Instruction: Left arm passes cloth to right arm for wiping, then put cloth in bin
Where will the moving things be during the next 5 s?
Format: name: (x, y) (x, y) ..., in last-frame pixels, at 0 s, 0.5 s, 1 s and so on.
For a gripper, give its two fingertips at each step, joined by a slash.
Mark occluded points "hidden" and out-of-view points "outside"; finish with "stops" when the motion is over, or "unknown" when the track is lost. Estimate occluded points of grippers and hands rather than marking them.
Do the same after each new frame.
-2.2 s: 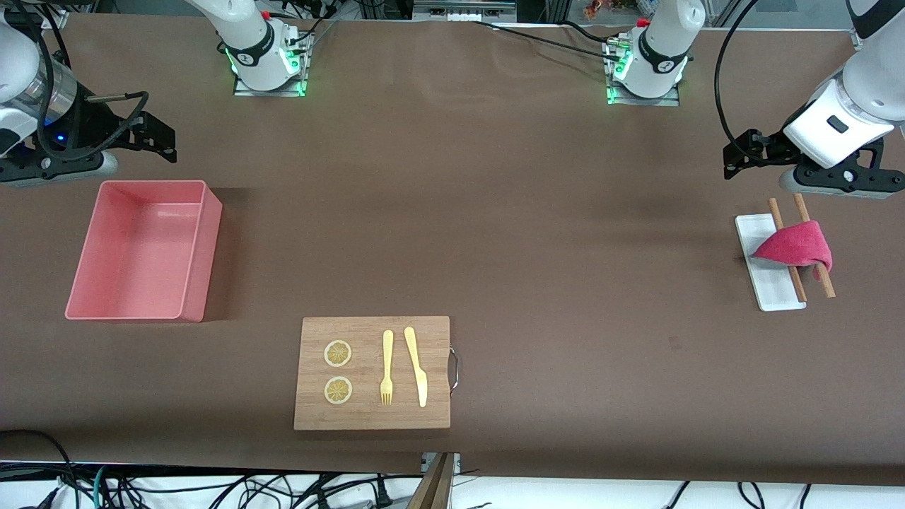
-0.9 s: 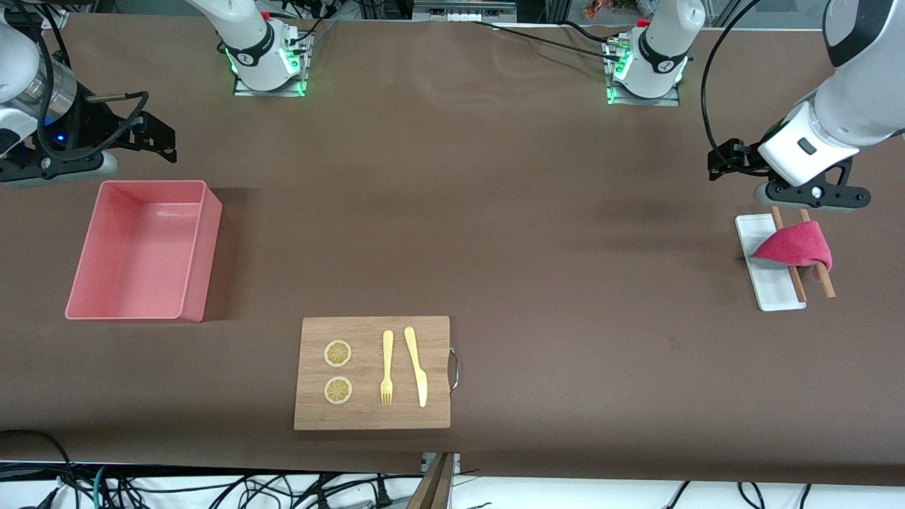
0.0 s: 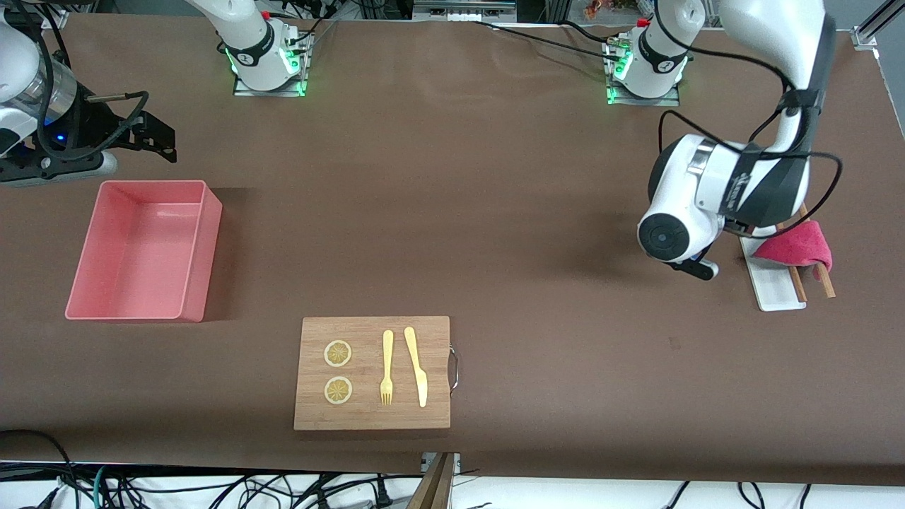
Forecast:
pink cloth: (795, 246) (795, 246) (795, 246) (795, 246) (795, 248) (793, 247) (757, 241) (692, 235) (623, 225) (533, 199) (443, 174)
robot's left gripper: (697, 202)/(743, 217) (712, 238)/(742, 268) (731, 244)/(756, 275) (745, 240)/(767, 269) (757, 249)/(763, 257) (767, 252)/(767, 253) (744, 233)/(745, 234) (697, 211)/(697, 212) (609, 198)/(610, 199) (496, 170)/(496, 171) (410, 139)/(411, 140)

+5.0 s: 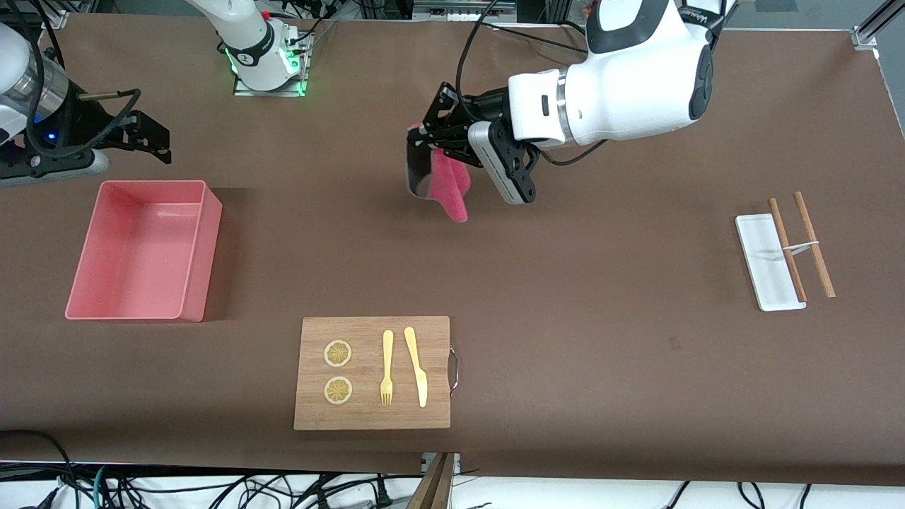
pink cloth: (438, 173) (418, 171) (412, 173) (414, 175) (416, 176) (418, 179) (426, 180) (427, 180) (424, 180) (410, 181) (377, 188)
robot's left gripper: (408, 138)/(408, 139) (376, 125)/(377, 126) (376, 130)/(377, 131) (377, 132)/(378, 133) (379, 134)/(380, 135) (379, 137)/(380, 138) (379, 138)/(380, 139) (379, 138)/(380, 139) (379, 138)/(380, 139) (374, 129)/(386, 146) (383, 118)/(415, 164)
robot's right gripper: (108, 166)/(166, 159) (144, 164)/(193, 133) (235, 169)/(252, 115) (319, 215)/(318, 161) (404, 220)/(401, 169) (412, 218)/(409, 166) (427, 214)/(424, 168) (429, 196)/(429, 191) (426, 197)/(426, 196) (423, 196)/(423, 195) (381, 198)/(381, 197)

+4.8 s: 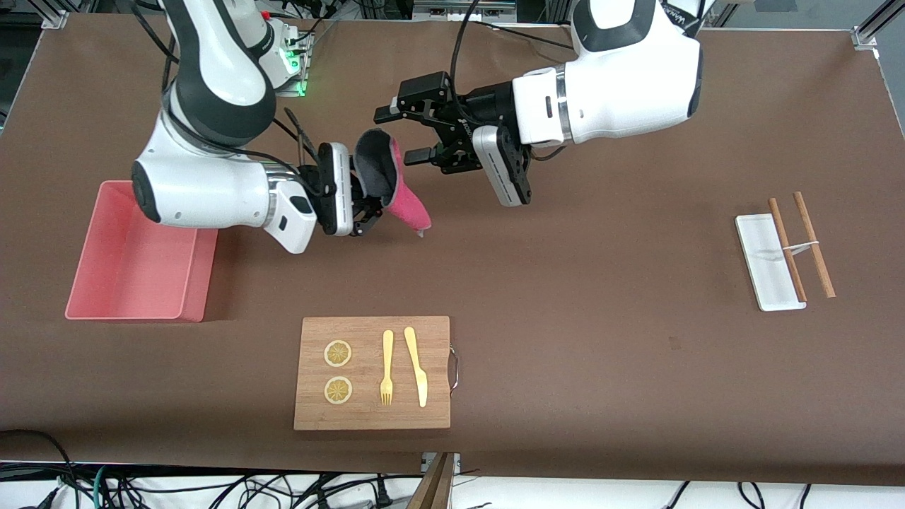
pink cloth: (390, 181) (356, 200) (322, 219) (290, 238) (284, 256) (313, 268) (364, 265) (419, 256) (381, 260) (343, 265) (304, 270)
robot's left gripper: (373, 119)/(399, 156) (426, 119)/(455, 167) (525, 170)/(559, 205) (614, 223)/(658, 245) (700, 244)/(756, 260) (744, 220)/(802, 228) (730, 213)/(786, 222) (708, 187)/(764, 200) stops
robot's right gripper: (400, 197)/(400, 196) (345, 206)/(345, 204) (294, 217)/(294, 216) (265, 229)/(265, 228) (257, 243)/(258, 242) (285, 255)/(285, 255) (347, 244)/(348, 243) (406, 230)/(407, 230) (393, 231)/(393, 230) (343, 250)/(344, 249) (276, 267)/(276, 266)

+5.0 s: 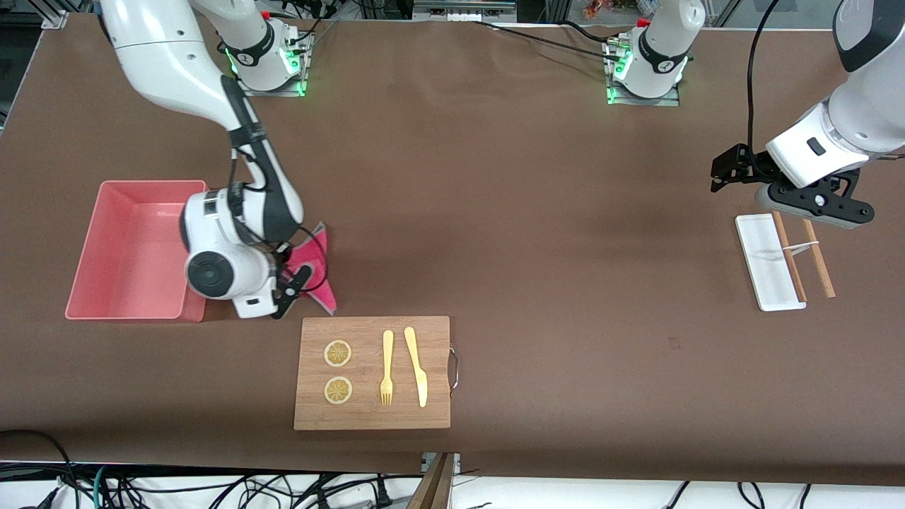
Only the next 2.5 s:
pink cloth: (308, 269) (258, 279) (209, 267) (150, 240) (134, 219) (172, 247)
robot's right gripper: (282, 266)/(283, 265) (227, 273)/(228, 272) (191, 250)/(192, 249) (131, 211)/(132, 210) (124, 196)/(125, 196) (121, 196)/(137, 196)

